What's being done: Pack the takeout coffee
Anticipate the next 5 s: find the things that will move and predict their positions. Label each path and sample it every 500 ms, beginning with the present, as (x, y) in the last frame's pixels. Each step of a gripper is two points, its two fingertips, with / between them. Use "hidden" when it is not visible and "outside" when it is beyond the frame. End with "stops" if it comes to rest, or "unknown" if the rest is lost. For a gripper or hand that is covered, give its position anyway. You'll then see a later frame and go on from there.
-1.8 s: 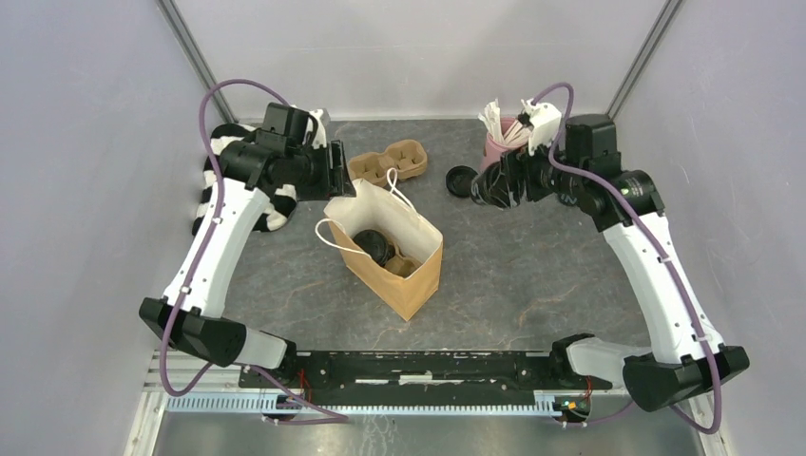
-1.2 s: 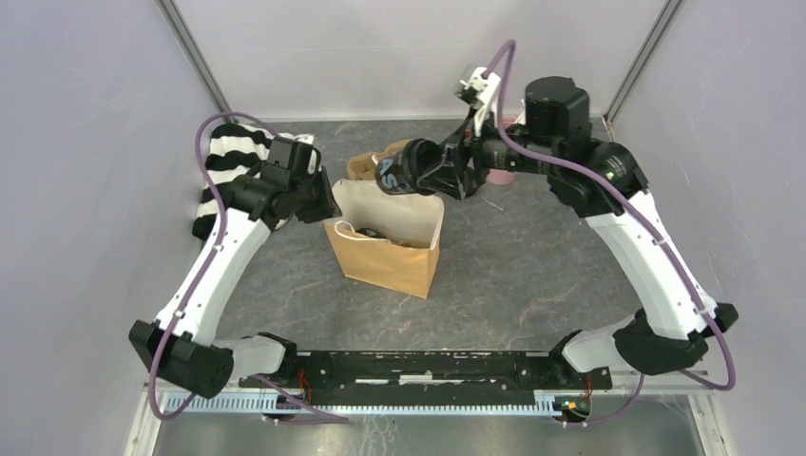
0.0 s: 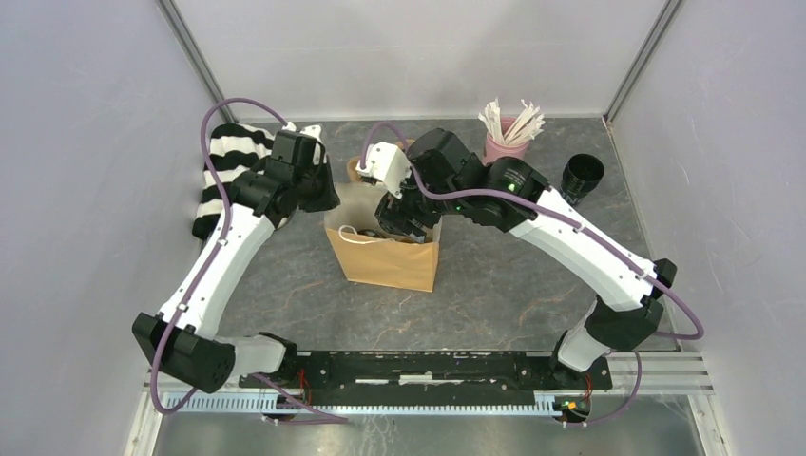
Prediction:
black lidded coffee cup: (397, 218) (390, 234) hidden hidden hidden hidden hidden hidden hidden hidden hidden
robot's left gripper: (337, 201)/(337, 201) (334, 205)/(334, 205) (334, 206)/(334, 206) (334, 213)/(334, 213) (335, 211)/(335, 211) (336, 214)/(336, 214) (338, 219)/(338, 219) (339, 222)/(339, 222) (339, 221)/(339, 221) (344, 223)/(344, 223) (347, 224)/(347, 224)
robot's right gripper: (397, 226)/(410, 192) (388, 242)/(400, 208) (389, 245)/(400, 210) (389, 252)/(399, 217) (392, 251)/(402, 217) (403, 256)/(403, 222) (408, 245)/(404, 212) (401, 237)/(393, 204) (407, 244)/(396, 213) (412, 240)/(401, 209) (421, 237)/(411, 207)

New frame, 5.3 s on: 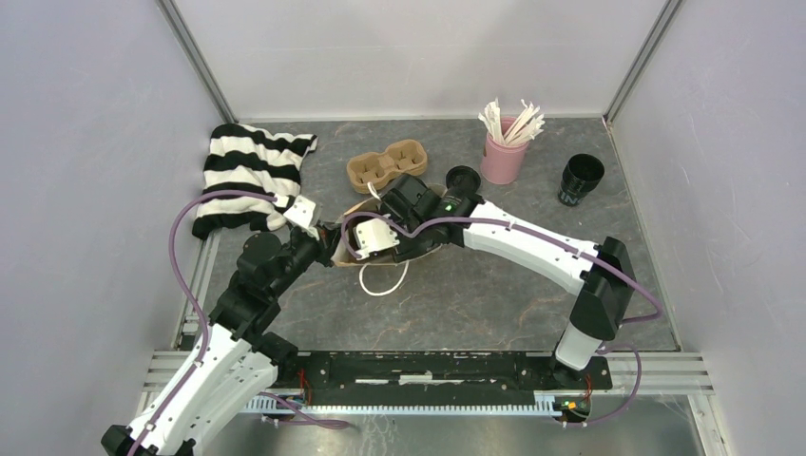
robot's right gripper: (420, 235)/(410, 205) (421, 239)/(411, 209) (423, 241)/(415, 211) (421, 236)/(416, 205) (413, 238)/(407, 208) (413, 239)/(408, 209) (412, 235)/(407, 206) (414, 247)/(409, 217) (411, 261)/(407, 233) (409, 261)/(408, 226) (411, 265)/(414, 227)

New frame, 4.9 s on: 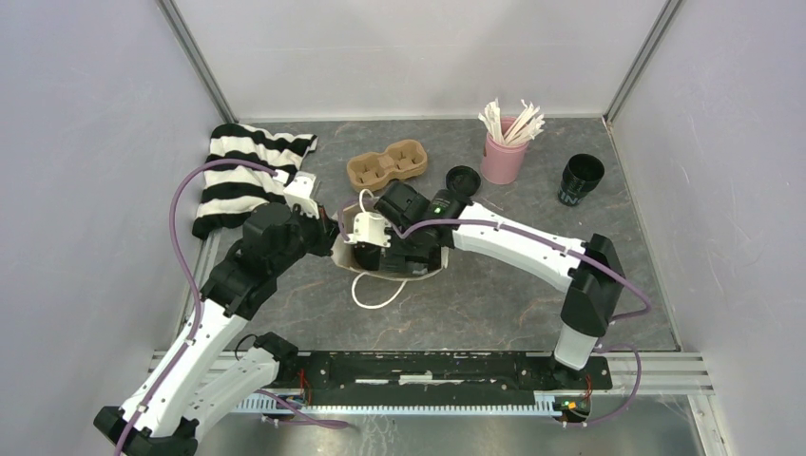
white wrapped straw: (516, 132) (516, 132) (516, 132) hidden (516, 132) (516, 132) (516, 132) (513, 133) (511, 101) (463, 109) (398, 170)
robot's left gripper: (341, 223)/(341, 223) (342, 224)/(342, 224) (343, 221)/(343, 221) (341, 222)/(341, 222) (325, 211)/(345, 210) (302, 194)/(330, 194) (301, 194)/(330, 195) (300, 195)/(328, 196) (301, 196)/(329, 197) (302, 173)/(332, 171) (312, 163)/(341, 161)
robot's right gripper: (412, 264)/(414, 227) (395, 264)/(404, 225) (376, 269)/(386, 228) (404, 218)/(430, 186) (490, 121)/(524, 120) (502, 114)/(515, 115) (496, 108)/(507, 108) (503, 111)/(503, 111) (532, 56)/(532, 56) (492, 87)/(492, 87) (415, 132)/(415, 132)

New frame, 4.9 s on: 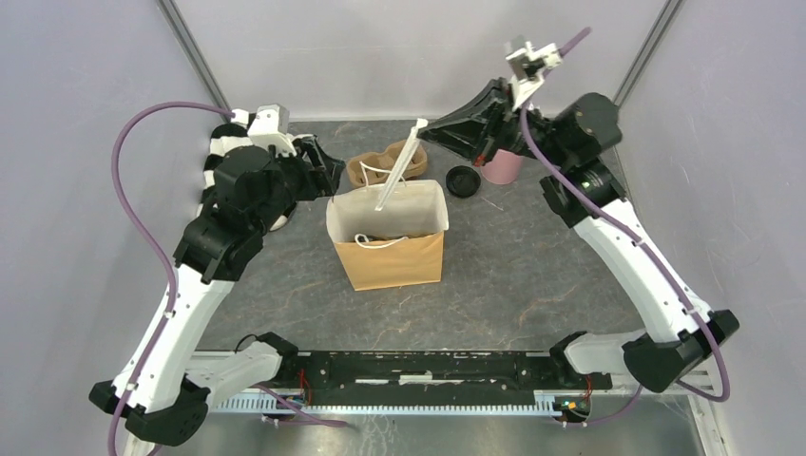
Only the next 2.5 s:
white wrapped straw: (401, 165) (389, 190) (378, 214) (371, 229) stops
robot's left gripper: (313, 163)/(342, 161) (294, 169)/(324, 165) (297, 169)/(327, 166) (310, 166)/(340, 165) (304, 154)/(342, 151) (289, 114)/(330, 109)
robot's right gripper: (418, 131)/(418, 131) (385, 160)/(385, 160) (400, 153)/(414, 136) (434, 141)/(456, 125) (501, 141)/(543, 129) (529, 119)/(577, 111)

